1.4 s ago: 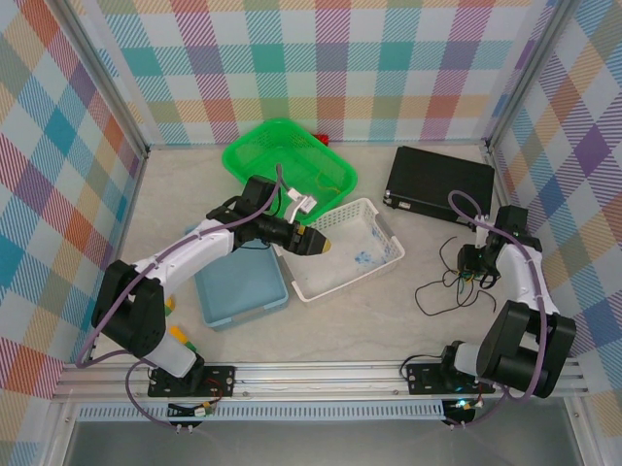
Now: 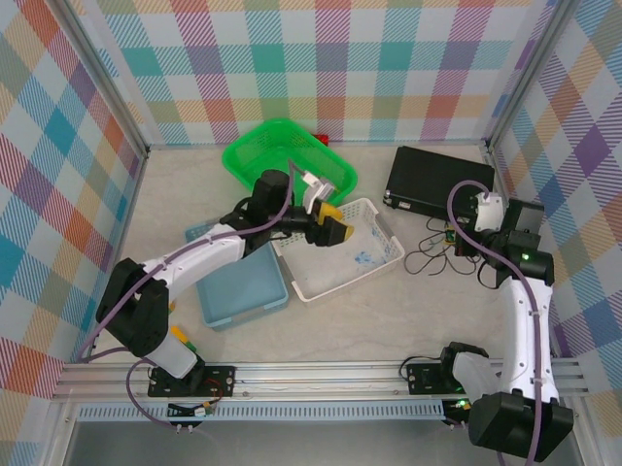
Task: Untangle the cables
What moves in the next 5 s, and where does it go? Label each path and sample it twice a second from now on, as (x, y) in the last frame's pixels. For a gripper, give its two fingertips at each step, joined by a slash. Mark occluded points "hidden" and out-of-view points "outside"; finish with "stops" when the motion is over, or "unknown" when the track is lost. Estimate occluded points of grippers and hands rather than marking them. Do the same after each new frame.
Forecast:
yellow cable: (451, 234) (440, 229) (429, 224) (417, 222) (402, 233) (393, 225) (385, 216) (387, 218) (411, 214) (433, 223) (443, 224)
black cable: (439, 252) (426, 250) (412, 247) (398, 247) (382, 261) (380, 256) (380, 247) (386, 244) (417, 236) (442, 241) (451, 243)
green cable: (450, 236) (437, 232) (425, 228) (412, 227) (398, 238) (392, 231) (386, 223) (386, 225) (413, 221) (436, 231) (445, 233)
robot's left gripper: (342, 217)/(353, 230) (382, 193)/(389, 214) (394, 195)/(410, 209) (362, 201)/(388, 204) (370, 223)/(394, 225) (380, 237)/(384, 238) (363, 223)/(365, 223) (364, 222)/(365, 222) (397, 223)/(398, 223) (418, 235)/(419, 235) (427, 233)/(429, 233)
robot's right gripper: (460, 230)/(460, 230) (432, 225)/(433, 225) (429, 219)/(429, 219) (423, 221)/(423, 221) (404, 231)/(404, 231) (396, 227)/(396, 226) (408, 226)/(408, 225) (419, 242)/(420, 242) (475, 212)/(475, 212) (496, 226)/(496, 226) (506, 230)/(507, 230)

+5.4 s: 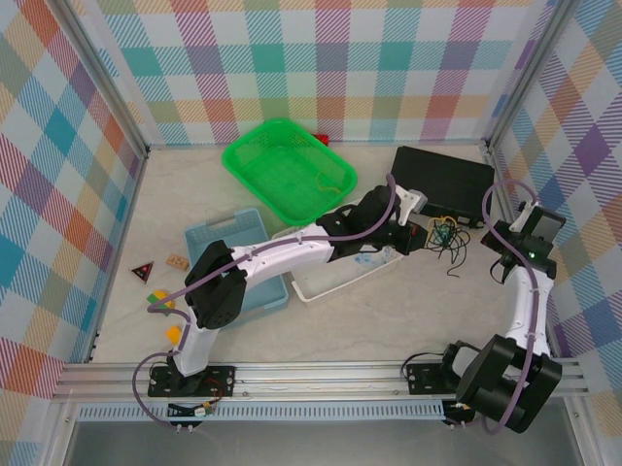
yellow cable: (441, 225) (436, 231) (448, 227) (461, 226) (459, 235) (467, 252) (448, 259) (448, 253) (443, 252) (437, 239) (444, 210)
black cable: (449, 244) (444, 249) (452, 245) (463, 243) (467, 249) (472, 267) (450, 267) (449, 264) (441, 263) (428, 254) (431, 235)
green cable: (442, 235) (438, 242) (444, 238) (453, 240) (458, 246) (470, 262) (450, 266) (451, 262) (443, 260) (432, 250) (436, 233)
robot's left gripper: (425, 235)/(426, 235) (420, 242)/(421, 243) (424, 244)/(425, 244) (435, 256)/(436, 256) (439, 258)/(440, 259) (409, 260)/(427, 269) (411, 226)/(424, 245) (439, 223)/(444, 243) (458, 231)/(460, 241) (458, 228)/(458, 229) (458, 204)/(459, 204)
robot's right gripper: (501, 232)/(501, 232) (493, 233)/(493, 234) (510, 215)/(511, 215) (521, 190)/(521, 190) (513, 196)/(513, 197) (515, 208)/(515, 208) (481, 210)/(482, 210) (462, 205)/(463, 204) (451, 201)/(451, 201) (452, 200)/(472, 189) (465, 228)/(478, 237)

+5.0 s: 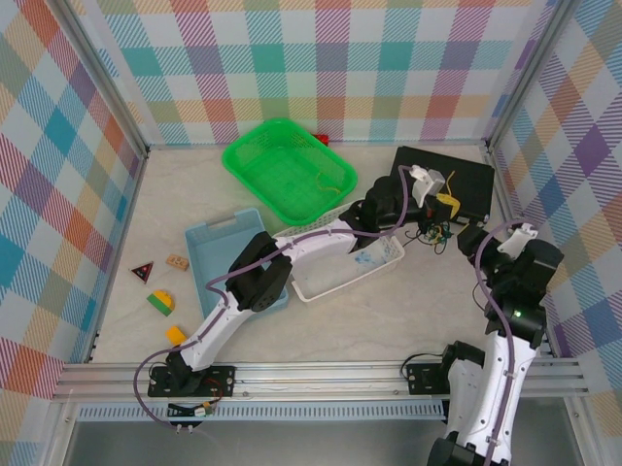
yellow cable: (444, 210) (446, 212) (449, 213) (452, 214) (454, 222) (456, 220) (457, 214) (456, 214) (455, 216) (458, 222) (461, 231)
black cable: (431, 235) (434, 235) (439, 237) (448, 243) (457, 248) (457, 246) (455, 239) (457, 241) (458, 246) (457, 255) (458, 266)
green cable: (436, 233) (439, 236) (441, 238) (447, 241) (456, 247) (453, 244) (457, 237) (456, 236) (454, 239) (453, 248) (459, 261)
robot's left gripper: (458, 204)/(458, 205) (463, 207)/(464, 208) (463, 212)/(463, 212) (460, 210)/(461, 211) (454, 217)/(455, 218) (458, 217)/(459, 218) (465, 211)/(465, 212) (462, 207)/(462, 208) (463, 211)/(463, 212) (467, 216)/(467, 217) (471, 212)/(471, 213)
robot's right gripper: (465, 227)/(479, 236) (439, 235)/(448, 248) (451, 251)/(451, 251) (469, 265)/(469, 266) (482, 275)/(482, 275) (477, 269)/(477, 269) (467, 252)/(472, 269) (471, 229)/(474, 245) (469, 226)/(477, 244) (455, 231)/(466, 245) (467, 246)/(468, 247)

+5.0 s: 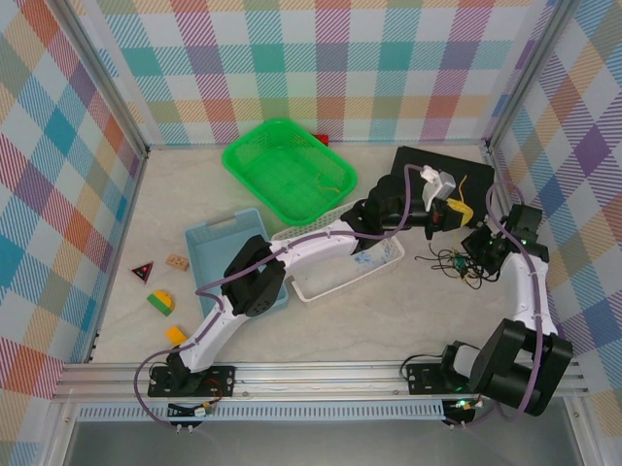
yellow cable: (461, 231) (451, 230) (442, 218) (435, 214) (432, 220) (433, 224) (434, 223) (436, 219) (433, 214) (430, 208) (427, 209)
black cable: (458, 266) (455, 265) (454, 255) (454, 251) (431, 250) (432, 255) (430, 256) (434, 256) (439, 249) (444, 241) (448, 238)
green cable: (459, 261) (468, 269) (469, 263) (468, 259) (428, 256) (428, 261) (427, 262) (438, 263) (444, 255) (450, 247) (452, 243)
robot's left gripper: (471, 212)/(471, 213) (456, 203)/(457, 204) (443, 188)/(444, 189) (440, 186)/(440, 186) (440, 206)/(440, 207) (442, 202)/(443, 203) (443, 202)/(443, 203) (443, 195)/(444, 196) (441, 184)/(441, 185) (430, 180)/(431, 181) (414, 184)/(414, 185)
robot's right gripper: (467, 246)/(468, 247) (480, 261)/(481, 262) (487, 260)/(488, 261) (483, 244)/(484, 246) (470, 226)/(483, 240) (454, 242)/(469, 256) (450, 242)/(462, 249) (456, 240)/(457, 240) (457, 243)/(458, 243) (451, 235)/(452, 235) (497, 233)/(498, 234)

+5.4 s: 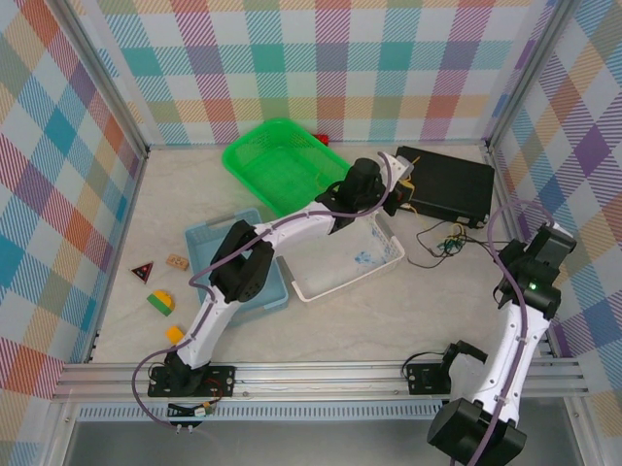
yellow cable: (428, 213) (416, 209) (421, 213) (425, 216) (429, 196) (429, 196) (434, 193) (435, 192) (434, 186) (445, 178) (450, 175)
black cable: (447, 245) (431, 249) (434, 260) (436, 268) (446, 246) (446, 246) (452, 245) (454, 245) (452, 249) (454, 242) (460, 238)
green cable: (449, 246) (422, 250) (424, 258) (426, 264) (432, 239) (432, 240) (438, 240) (439, 241) (437, 242) (440, 234) (443, 231)
robot's left gripper: (410, 186)/(410, 186) (414, 181)/(415, 182) (422, 184)/(423, 185) (434, 188)/(434, 188) (432, 155)/(433, 155) (432, 157)/(432, 158) (435, 155)/(436, 156) (438, 154)/(439, 155) (427, 154)/(435, 163) (387, 175)/(399, 196) (428, 216)/(431, 237)
robot's right gripper: (523, 253)/(524, 254) (479, 245)/(487, 250) (489, 199)/(503, 214) (469, 220)/(480, 239) (460, 209)/(477, 212) (468, 180)/(480, 185) (455, 186)/(464, 189) (426, 197)/(434, 191) (422, 193)/(423, 193) (436, 174)/(436, 174) (437, 171)/(437, 171)

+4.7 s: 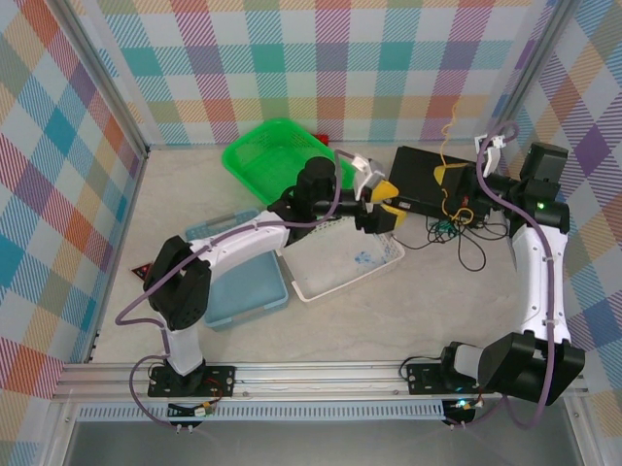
yellow cable: (450, 175) (451, 175) (466, 172) (488, 168) (489, 171) (485, 174) (481, 178) (480, 180) (488, 168) (539, 104) (511, 120)
black cable: (456, 238) (460, 238) (454, 245) (443, 260) (442, 269) (444, 275) (446, 280) (448, 284) (448, 271) (447, 272) (453, 269)
green cable: (442, 230) (445, 231) (446, 240) (442, 255) (437, 263) (442, 267) (447, 271) (450, 273) (442, 261) (438, 273) (444, 275)
robot's left gripper: (398, 194)/(406, 216) (436, 226)/(438, 238) (435, 250)/(435, 251) (421, 277)/(421, 277) (421, 287)/(421, 289) (425, 250)/(432, 275) (450, 214)/(459, 243) (470, 217)/(475, 243) (470, 229)/(470, 230) (459, 233)/(459, 234) (428, 214)/(441, 240)
robot's right gripper: (437, 171)/(437, 171) (437, 171)/(437, 171) (460, 168)/(461, 168) (488, 156)/(488, 156) (492, 152)/(493, 152) (477, 165)/(478, 165) (469, 175)/(469, 175) (466, 176)/(466, 176) (485, 153)/(486, 153) (528, 97)/(528, 97) (503, 114)/(504, 114)

